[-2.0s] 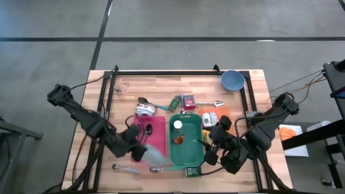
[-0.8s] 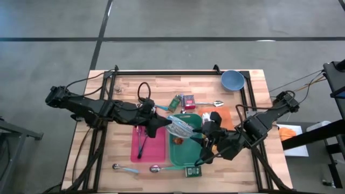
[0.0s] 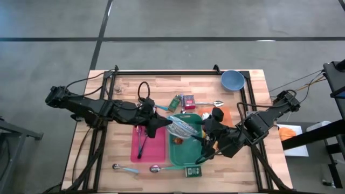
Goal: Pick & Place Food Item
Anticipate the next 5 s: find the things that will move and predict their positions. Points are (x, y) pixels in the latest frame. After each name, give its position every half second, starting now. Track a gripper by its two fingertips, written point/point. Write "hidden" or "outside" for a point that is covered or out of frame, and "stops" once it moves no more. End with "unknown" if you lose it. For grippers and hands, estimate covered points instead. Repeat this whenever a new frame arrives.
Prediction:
silver-blue snack bag: (181, 127) (182, 126) (184, 127) (185, 128) (187, 128) (203, 120) (211, 114) (219, 112) stops
robot's left gripper: (172, 122)/(172, 122) (173, 120)/(173, 120) (173, 120)/(173, 120) (173, 120)/(174, 124) (172, 120)/(174, 126) (166, 119)/(169, 125) (165, 119)/(168, 125) stops
robot's right gripper: (192, 136)/(196, 124) (193, 133)/(195, 127) (194, 131)/(194, 131) (194, 130)/(194, 130) (198, 128)/(198, 128) (214, 117)/(214, 117) (216, 113)/(216, 113) (228, 110)/(228, 110) (229, 112)/(229, 112) (227, 111)/(227, 111) (223, 114)/(223, 114)

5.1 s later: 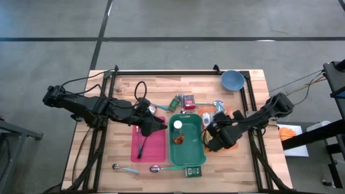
green plastic tray: (187, 140) (187, 140) (187, 140) (187, 140) (187, 140) (186, 140) (186, 139) (186, 138) (185, 136) (183, 134) (183, 133)
white-capped shaker: (178, 127) (178, 127) (178, 127) (178, 127) (178, 127) (178, 127) (177, 126) (177, 126) (176, 123) (174, 121) (174, 120)
small brown food item: (178, 140) (178, 140) (178, 140) (178, 140) (178, 140) (178, 139) (178, 139) (178, 138) (177, 136) (175, 134) (174, 133)
robot's left gripper: (164, 122)/(167, 127) (164, 122)/(167, 128) (164, 123)/(167, 129) (164, 124)/(166, 130) (160, 126)/(164, 133) (156, 135)/(160, 141) (156, 137)/(158, 146) stops
robot's right gripper: (222, 115)/(222, 115) (219, 118)/(219, 118) (218, 121)/(219, 120) (215, 122)/(222, 117) (209, 134)/(214, 127) (204, 156)/(204, 154) (196, 174)/(196, 174) (199, 163)/(199, 162) (195, 158)/(195, 158) (194, 161)/(194, 161) (193, 171)/(194, 171)

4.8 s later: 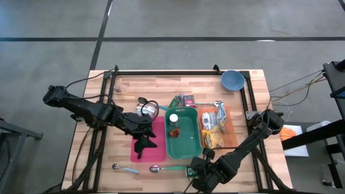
robot's right gripper: (194, 167)/(194, 167) (195, 174)/(196, 174) (193, 176)/(193, 175) (194, 177)/(195, 176) (197, 182)/(197, 171) (197, 182)/(195, 167) (196, 178)/(195, 164) (199, 178)/(198, 164) (198, 177)/(197, 164) (199, 178)/(199, 168) (193, 180)/(192, 169)

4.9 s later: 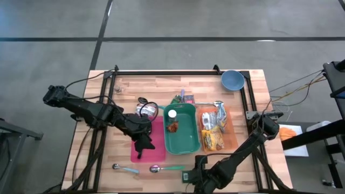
dark green box: (190, 177) (182, 165) (176, 155) (174, 155) (172, 156) (169, 149) (165, 142) (161, 135) (160, 135) (158, 134) (162, 130)
robot's left gripper: (151, 141)/(154, 149) (155, 146)/(158, 151) (163, 154)/(166, 159) (168, 154)/(170, 158) (168, 156)/(168, 158) (166, 156)/(165, 158) (160, 139)/(159, 143) (159, 133)/(157, 138) (159, 132)/(157, 137) (157, 132)/(155, 137) (154, 131)/(151, 138)
robot's right gripper: (194, 182)/(193, 171) (187, 169)/(186, 157) (180, 157)/(179, 146) (178, 156)/(176, 146) (177, 156)/(175, 145) (173, 157)/(174, 141) (166, 152)/(171, 135) (160, 144)/(166, 129) (159, 139)/(165, 126) (161, 136)/(163, 132) (163, 135)/(164, 131)

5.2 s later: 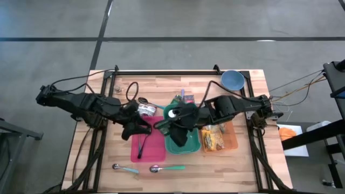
dark green box: (164, 127) (172, 107) (175, 109) hidden hidden hidden hidden hidden (183, 121) stops
robot's left gripper: (149, 126)/(149, 132) (146, 124)/(147, 131) (145, 126)/(146, 133) (145, 126)/(146, 133) (145, 126)/(146, 133) (145, 126)/(146, 133) (145, 126)/(146, 133) (143, 127)/(144, 134) (138, 113)/(144, 117) (140, 104)/(143, 111) (132, 120)/(136, 127)
robot's right gripper: (170, 128)/(172, 125) (184, 114)/(187, 110) (184, 119)/(187, 116) (183, 121)/(185, 118) (184, 122)/(186, 119) (183, 123)/(186, 117) (182, 123)/(185, 117) (183, 130)/(186, 123) (180, 126)/(185, 118) (183, 131)/(189, 124) (186, 135)/(191, 128)

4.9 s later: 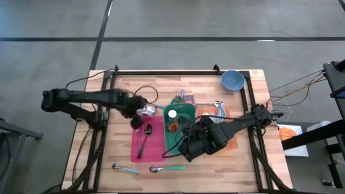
spoon with light blue handle: (125, 169) (125, 169) (125, 169) (126, 169) (126, 170) (124, 172) (134, 164) (153, 149) (156, 153) stops
robot's left gripper: (134, 116)/(138, 122) (123, 147)/(122, 157) (121, 162)/(117, 172) (124, 165)/(121, 175) (121, 169)/(121, 170) (119, 176)/(119, 176) (133, 171)/(133, 171) (152, 155)/(152, 155) (158, 159)/(158, 159) stops
robot's right gripper: (185, 135)/(191, 128) (186, 135)/(191, 128) (187, 136)/(191, 128) (188, 137)/(192, 129) (191, 139)/(194, 131) (192, 139)/(194, 130) (183, 147)/(181, 137) (174, 154)/(169, 146) (170, 150)/(166, 143) (168, 147)/(166, 143) (167, 146)/(167, 144)

